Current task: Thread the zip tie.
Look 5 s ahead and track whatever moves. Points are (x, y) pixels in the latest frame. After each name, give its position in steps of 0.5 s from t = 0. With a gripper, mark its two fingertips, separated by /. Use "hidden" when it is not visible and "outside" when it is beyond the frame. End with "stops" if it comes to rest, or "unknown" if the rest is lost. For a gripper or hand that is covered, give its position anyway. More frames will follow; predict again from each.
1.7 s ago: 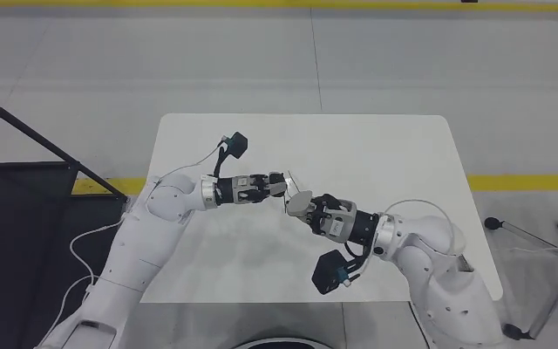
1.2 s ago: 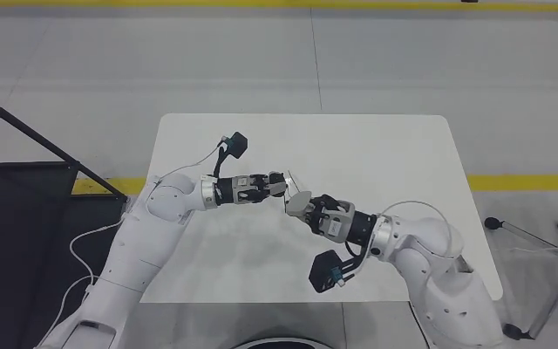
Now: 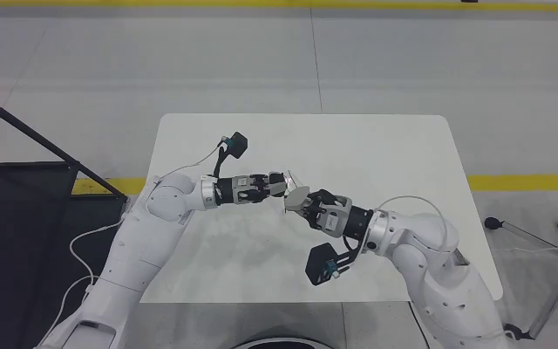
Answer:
black zip tie: (284, 194) (284, 195) (284, 196) (283, 197) (283, 199) (284, 201) (286, 203) (287, 203) (287, 201) (286, 196) (272, 174)
thin bent zip tie: (286, 191) (285, 190) (285, 190) (283, 193) (283, 196) (285, 198) (288, 201) (291, 201) (296, 197) (303, 189) (300, 200)
robot's left gripper: (288, 184)/(288, 184) (289, 184)/(289, 184) (290, 187)/(290, 187) (291, 189)/(291, 190) (292, 191)/(292, 191) (292, 194)/(292, 194) (292, 195)/(292, 195) (292, 196)/(292, 196) (292, 195)/(292, 196) (291, 190)/(291, 191) (274, 165)/(274, 166)
robot's right gripper: (284, 199)/(284, 199) (282, 201)/(282, 201) (278, 207)/(278, 207) (274, 215)/(274, 214) (275, 220)/(274, 219) (278, 217)/(278, 217) (285, 209)/(285, 209) (294, 201)/(294, 200) (297, 202)/(297, 201) (299, 199)/(299, 199) (293, 210)/(293, 210)

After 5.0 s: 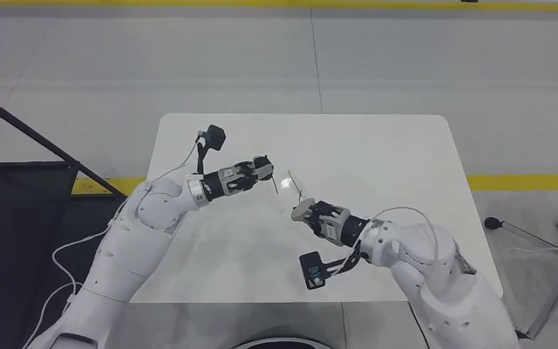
black zip tie: (272, 174) (263, 174) stops
thin bent zip tie: (300, 200) (285, 210) stops
robot's right gripper: (293, 210)/(293, 210) (277, 221)/(276, 221) (277, 219)/(277, 219) (277, 220)/(277, 219) (279, 220)/(277, 218) (282, 223)/(275, 213) (283, 224)/(274, 212) (284, 224)/(275, 211) (280, 218)/(272, 207) (286, 219)/(278, 205) (299, 238)/(280, 195)

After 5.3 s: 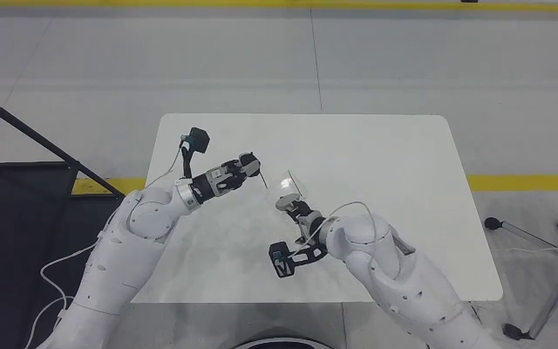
black zip tie: (259, 170) (251, 169) (244, 167) (236, 166) (232, 163) stops
robot's left gripper: (260, 161)/(260, 161) (251, 156)/(252, 156) (249, 156)/(250, 156) (237, 157)/(237, 158) (233, 154)/(233, 154) stops
robot's right gripper: (298, 242)/(281, 196) (274, 245)/(294, 192) (272, 243)/(295, 192) (270, 224)/(292, 193) (274, 217)/(288, 196) (274, 210)/(284, 196) (273, 211)/(282, 197) (272, 212)/(282, 199) (274, 212)/(282, 201) (279, 203)/(279, 203) (292, 191)/(292, 190)

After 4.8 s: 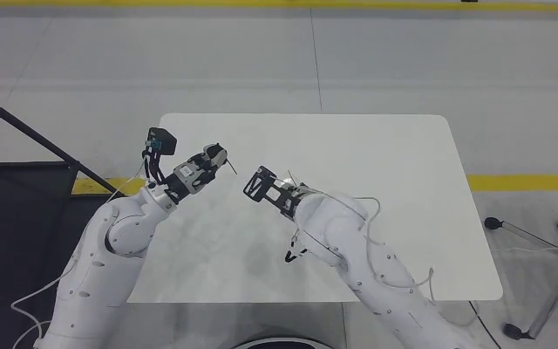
black zip tie: (227, 159) (233, 166) (241, 172) (253, 177) (265, 183) (273, 183) stops
thin bent zip tie: hidden hidden (299, 184) (299, 182) (298, 179) (284, 187) (278, 190) (279, 188) stops
robot's left gripper: (226, 150)/(226, 150) (240, 162)/(240, 162) (240, 162)/(240, 162) (254, 173)/(254, 173) (274, 176)/(274, 177) (277, 175)/(277, 175) stops
robot's right gripper: (285, 194)/(285, 194) (295, 191)/(295, 191) (295, 191)/(295, 191) (304, 180)/(304, 179) (300, 188)/(301, 187) (283, 200)/(283, 199) (276, 202)/(277, 202) (278, 199)/(278, 198) (278, 195)/(279, 194) stops

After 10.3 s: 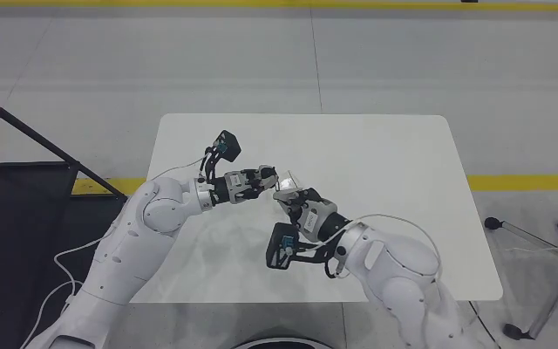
black zip tie: (276, 185) (276, 187) (277, 189) (278, 189) (277, 185) (276, 184) (274, 178) (268, 166) (269, 164) (272, 168) (272, 168)
thin bent zip tie: (278, 182) (281, 181) (282, 181) (282, 181) (279, 182) (278, 181) (275, 175) (269, 165) (269, 163) (272, 167) (272, 167)
robot's left gripper: (279, 176)/(279, 176) (280, 177)/(280, 178) (281, 181)/(281, 182) (282, 181)/(282, 181) (280, 177)/(281, 178) (280, 175)/(280, 176) (277, 170)/(277, 170) (268, 155)/(269, 155) (270, 156)/(270, 157) (274, 160)/(274, 160) (274, 160)/(274, 161)
robot's right gripper: (276, 193)/(276, 192) (278, 190)/(278, 189) (281, 185)/(281, 185) (280, 186)/(280, 186) (274, 195)/(274, 194) (272, 198)/(272, 198) (275, 192)/(275, 190) (284, 212)/(324, 161) (277, 214)/(317, 165) (267, 197)/(292, 165) (269, 182)/(275, 175)

